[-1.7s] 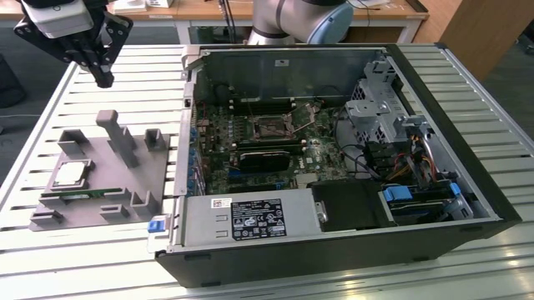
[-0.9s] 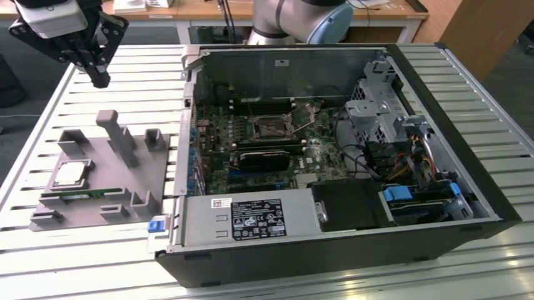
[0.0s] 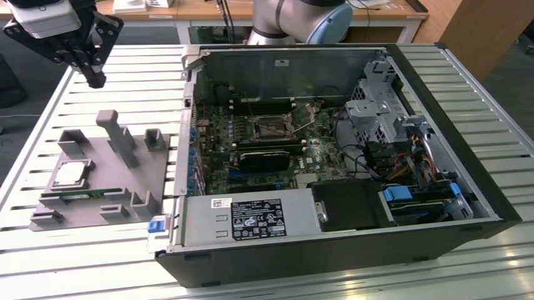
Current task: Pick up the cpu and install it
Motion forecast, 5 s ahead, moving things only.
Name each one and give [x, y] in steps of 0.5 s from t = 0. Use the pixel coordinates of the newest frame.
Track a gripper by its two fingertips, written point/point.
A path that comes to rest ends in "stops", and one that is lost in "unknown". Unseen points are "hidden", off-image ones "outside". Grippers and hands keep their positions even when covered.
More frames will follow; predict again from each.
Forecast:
gripper: [101, 91]/[100, 91] [98, 91]/[98, 91] [96, 91]/[96, 91] [94, 92]/[93, 92] [91, 92]/[91, 92] [89, 92]/[88, 92] [86, 92]/[86, 92] [83, 92]/[83, 92] [81, 92]/[80, 92] [78, 92]/[78, 92] [75, 92]/[75, 92]

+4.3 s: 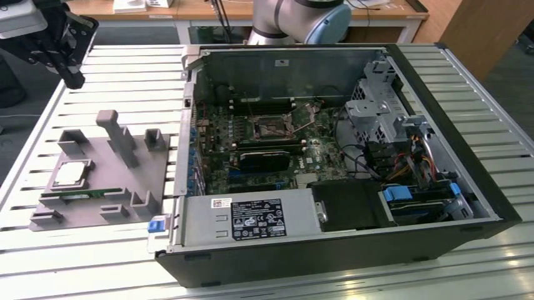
gripper: [79, 92]/[79, 92] [77, 92]/[76, 92] [74, 92]/[73, 92] [71, 93]/[70, 93] [68, 93]/[67, 93] [65, 93]/[64, 93] [62, 93]/[61, 93] [59, 93]/[59, 93] [56, 93]/[56, 93] [52, 94]/[51, 94] [43, 94]/[42, 94]

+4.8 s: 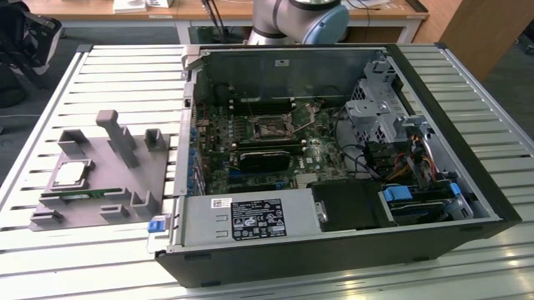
gripper: [47, 94]/[46, 94] [37, 94]/[36, 94] [27, 95]/[26, 95] [16, 95]/[16, 95] [6, 96]/[6, 96] outside outside outside outside outside outside

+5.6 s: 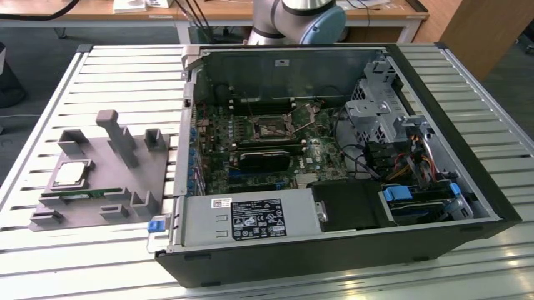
gripper: outside [1, 113]/[1, 113] [3, 116]/[3, 116] [7, 118]/[4, 118] [17, 122]/[1, 122] [27, 125]/outside [35, 128]/outside [42, 130]/outside [47, 136]/outside [49, 139]/outside [52, 142]/[2, 142]

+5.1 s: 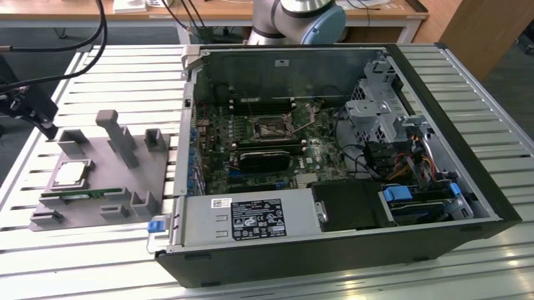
gripper: [52, 142]/[3, 143] [54, 145]/[6, 145] [56, 147]/[8, 147] [57, 149]/[9, 149] [59, 151]/[11, 152] [61, 155]/[14, 155] [64, 157]/[17, 158] [66, 159]/[19, 159] stops

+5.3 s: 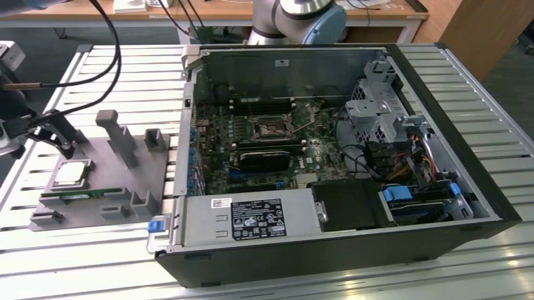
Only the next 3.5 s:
gripper: [69, 161]/[23, 161] [70, 161]/[25, 162] [72, 162]/[26, 162] [73, 163]/[27, 163] [73, 164]/[28, 164] [74, 165]/[30, 165] [74, 166]/[34, 166] [76, 167]/[35, 167]

